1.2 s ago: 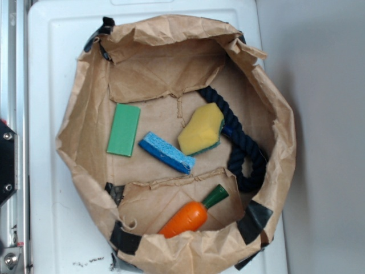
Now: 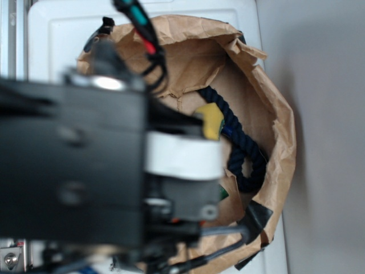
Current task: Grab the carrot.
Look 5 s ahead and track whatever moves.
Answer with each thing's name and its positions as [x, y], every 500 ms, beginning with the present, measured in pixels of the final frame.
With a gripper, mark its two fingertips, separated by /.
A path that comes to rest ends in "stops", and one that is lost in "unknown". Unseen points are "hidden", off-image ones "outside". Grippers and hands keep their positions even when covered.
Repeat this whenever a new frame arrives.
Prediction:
orange toy carrot: [189, 216] [189, 216] [189, 216] [189, 216] [189, 216] hidden hidden [194, 217] [199, 225] [196, 217] [184, 198]
black robot gripper: [151, 197]/[191, 225] [161, 153]/[199, 182] [173, 136]/[208, 162] [172, 138]/[205, 164] [161, 154]/[194, 179] [162, 180]/[197, 208] [165, 200]/[200, 231] [161, 198]/[192, 230] [161, 197]/[190, 229] [167, 196]/[194, 227] [169, 189]/[197, 210]

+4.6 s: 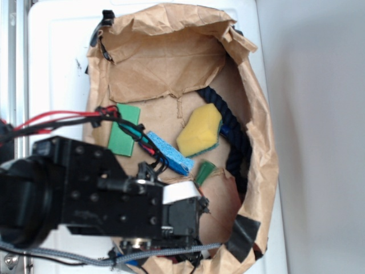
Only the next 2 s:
orange toy carrot: [188, 201] [183, 197] [187, 197] [191, 190] [192, 162]
black robot gripper: [168, 195]/[196, 224] [170, 187]/[197, 207] [175, 188]/[200, 204] [179, 180]/[204, 196] [179, 150]/[208, 168]

